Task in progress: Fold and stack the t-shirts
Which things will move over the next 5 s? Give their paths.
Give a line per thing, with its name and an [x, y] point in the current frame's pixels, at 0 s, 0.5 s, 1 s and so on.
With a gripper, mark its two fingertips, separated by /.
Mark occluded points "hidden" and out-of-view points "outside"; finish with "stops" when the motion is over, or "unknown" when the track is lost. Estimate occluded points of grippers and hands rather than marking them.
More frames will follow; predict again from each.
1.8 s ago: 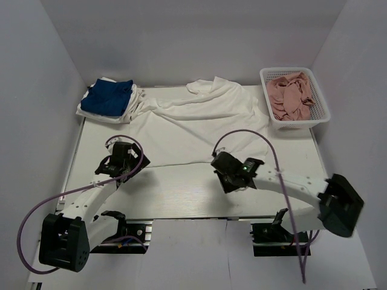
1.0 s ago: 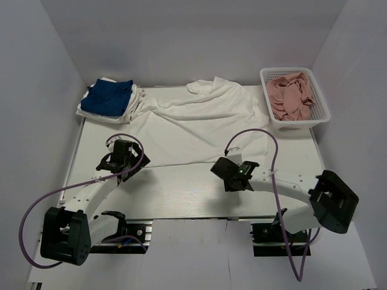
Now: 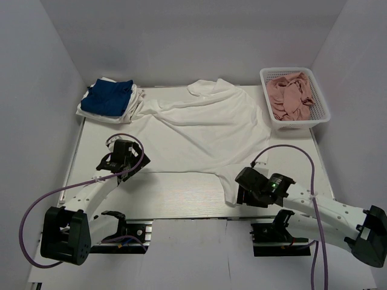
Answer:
robot's left gripper: [133, 172]/[148, 160] [135, 172]/[150, 161] [135, 172]/[150, 161] [134, 175]/[150, 164] [176, 135]/[191, 131] [220, 137]/[233, 139] [224, 126]/[239, 129] [222, 124]/[237, 126] [217, 126]/[232, 130] [174, 130]/[194, 130] [116, 179]/[131, 165]
robot's right gripper: [239, 201]/[254, 203] [240, 183]/[258, 188] [240, 194]/[260, 200] [247, 204]/[268, 211] [231, 179]/[251, 182] [221, 180]/[239, 180] [219, 184]/[235, 185] [221, 209]/[237, 211] [230, 195]/[249, 198] [236, 192]/[255, 196] [233, 197]/[252, 199]

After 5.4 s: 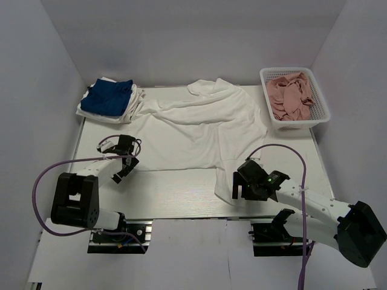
white printed t-shirt: [202, 133] [202, 134] [201, 135] [200, 142] [200, 145] [199, 140] [198, 133] stops
robot's left gripper: [118, 179]/[130, 167] [124, 169]/[124, 169] [125, 172]/[125, 172] [126, 184]/[126, 184] [133, 188]/[133, 188] [130, 164]/[130, 164] [125, 145]/[125, 145] [126, 140]/[126, 140] [117, 145]/[126, 128] [116, 149]/[128, 133] [116, 152]/[129, 137]
robot's right gripper: [234, 196]/[252, 197] [227, 190]/[245, 185] [228, 203]/[242, 198] [238, 211]/[238, 211] [241, 212]/[241, 212] [238, 170]/[238, 170] [243, 141]/[243, 141] [244, 132]/[244, 132] [230, 131]/[246, 131] [222, 147]/[239, 148] [208, 129]/[223, 129]

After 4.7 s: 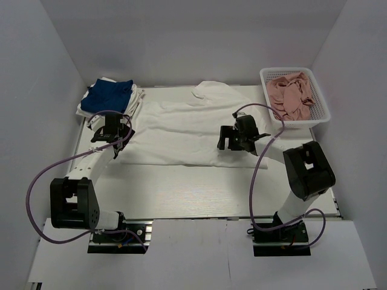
white printed t-shirt: [198, 130] [198, 130] [198, 130] [198, 130] [201, 146] [201, 150] stops
robot's left gripper: [116, 150]/[128, 135] [116, 152]/[129, 137] [120, 149]/[133, 135] [133, 150]/[146, 137] [134, 172]/[146, 158] [125, 160]/[138, 145] [124, 123]/[138, 111] [125, 128]/[138, 120] [126, 127]/[138, 118] stops
robot's right gripper: [218, 145]/[234, 146] [205, 118]/[220, 119] [223, 132]/[240, 134] [235, 146]/[251, 151] [244, 169]/[259, 177] [245, 155]/[262, 162] [239, 103]/[256, 108] [224, 61]/[241, 66] [218, 79]/[233, 80] [214, 95]/[229, 97] [225, 103]/[228, 103]

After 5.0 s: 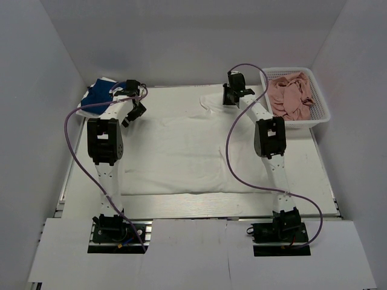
white printed t-shirt: [201, 150] [201, 150] [201, 152] [201, 160] [201, 165] [201, 167] stops
robot's left gripper: [127, 126]/[139, 116] [131, 126]/[138, 120] [136, 126]/[136, 126] [128, 132]/[128, 132] [127, 139]/[127, 139] [127, 146]/[127, 146] [117, 181]/[132, 171] [125, 161]/[140, 148] [135, 169]/[151, 158] [132, 177]/[148, 166] [132, 175]/[149, 165]
robot's right gripper: [224, 103]/[228, 103] [224, 105]/[224, 105] [227, 106]/[227, 106] [243, 111]/[243, 111] [253, 138]/[253, 138] [258, 146]/[258, 146] [251, 178]/[259, 178] [238, 155]/[258, 157] [234, 154]/[252, 155] [252, 177]/[271, 184] [235, 161]/[254, 164]

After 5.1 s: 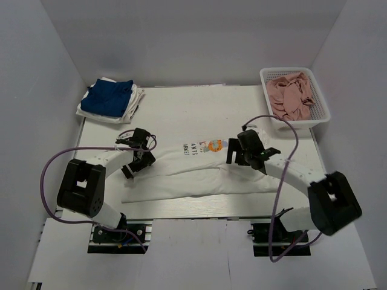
robot's right gripper: [228, 158]/[246, 159] [230, 164]/[248, 165] [243, 185]/[262, 190] [238, 158]/[252, 161] [247, 158]/[247, 158] [244, 186]/[244, 186] [238, 190]/[250, 193] [244, 173]/[263, 178] [249, 166]/[267, 170] [258, 157]/[258, 157] [257, 150]/[262, 152]

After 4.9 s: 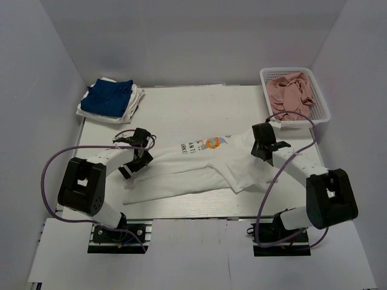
white printed t-shirt: [201, 167] [199, 166] [195, 163] [185, 157] [180, 153] [182, 153] [198, 148] [203, 147] stops
robot's left gripper: [129, 176]/[144, 165] [123, 173]/[139, 162] [144, 173]/[161, 164] [160, 187]/[179, 185] [166, 180]/[185, 181] [161, 194]/[180, 197] [193, 190]/[212, 193] [209, 183]/[226, 189] [175, 194]/[194, 199] [178, 206]/[192, 209] [188, 213]/[188, 213]
robot's right gripper: [259, 151]/[260, 151] [243, 143]/[261, 148] [238, 165]/[255, 171] [211, 111]/[226, 115] [205, 110]/[221, 110] [198, 129]/[214, 128] [203, 112]/[217, 113] [206, 111]/[220, 109] [227, 125]/[244, 126] [229, 177]/[245, 179] [228, 200]/[240, 202]

